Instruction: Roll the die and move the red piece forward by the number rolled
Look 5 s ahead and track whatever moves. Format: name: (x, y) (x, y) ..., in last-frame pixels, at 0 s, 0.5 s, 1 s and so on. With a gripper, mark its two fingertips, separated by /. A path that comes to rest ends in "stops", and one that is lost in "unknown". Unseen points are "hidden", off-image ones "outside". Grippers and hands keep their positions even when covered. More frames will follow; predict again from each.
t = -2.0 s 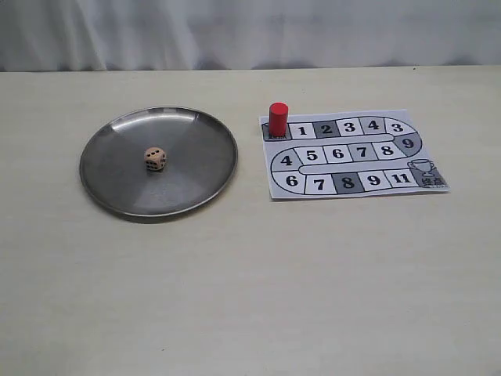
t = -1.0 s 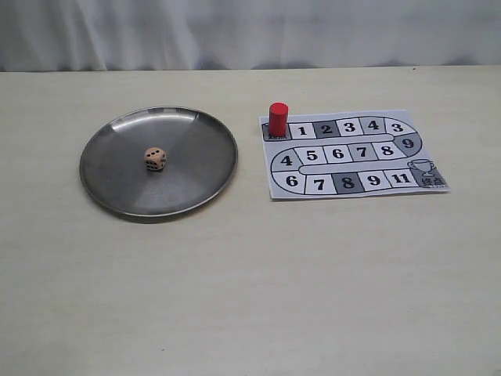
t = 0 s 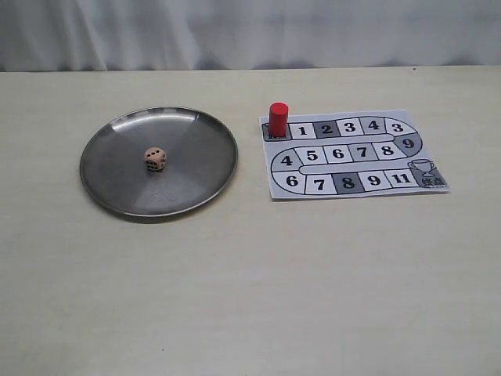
wooden die with black pips: (155, 159) (155, 159) (155, 159) hidden hidden hidden (312, 144) (303, 155) (294, 165) stops
robot's right gripper: outside (384, 173)/(388, 173) (152, 146)/(190, 132) (137, 160)/(169, 147) (155, 115)/(181, 105) (297, 97)/(323, 92) (294, 143)/(318, 137) (278, 153)/(315, 140) (290, 134)/(310, 126) (312, 112)/(315, 111) (312, 126)/(315, 125)

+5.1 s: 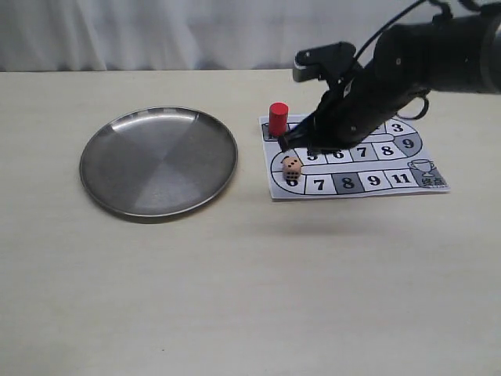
robot's right gripper: (311, 147)/(314, 146) (306, 184)/(309, 184) (293, 193)/(296, 192) (294, 186)/(297, 185) (282, 118)/(312, 108) (255, 110)/(295, 97) (259, 108)/(296, 99) (270, 117)/(289, 112) stops

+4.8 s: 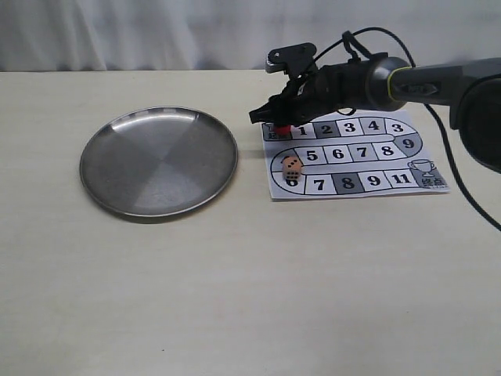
red cylindrical game piece: (283, 118) (284, 121) (306, 93) (311, 88) (325, 80) (323, 119) (323, 119) (352, 76) (353, 102) (350, 114) (349, 117)
robot's right gripper: (270, 116)/(289, 112) (272, 119)/(291, 114) (299, 66)/(321, 62) (296, 116)/(315, 113) (316, 57)/(338, 54) (309, 121)/(328, 118) (309, 120)/(328, 117) (333, 69)/(355, 66) (336, 120)/(357, 118) (336, 117)/(356, 115) (325, 108)/(367, 107)

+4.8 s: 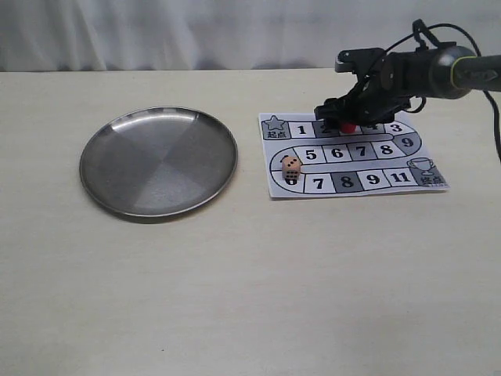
robot's right gripper: (327, 123)/(363, 120) (338, 69)/(374, 68) (371, 42)/(374, 41) (402, 57)/(405, 57) (473, 91)/(477, 91) outside outside outside stops

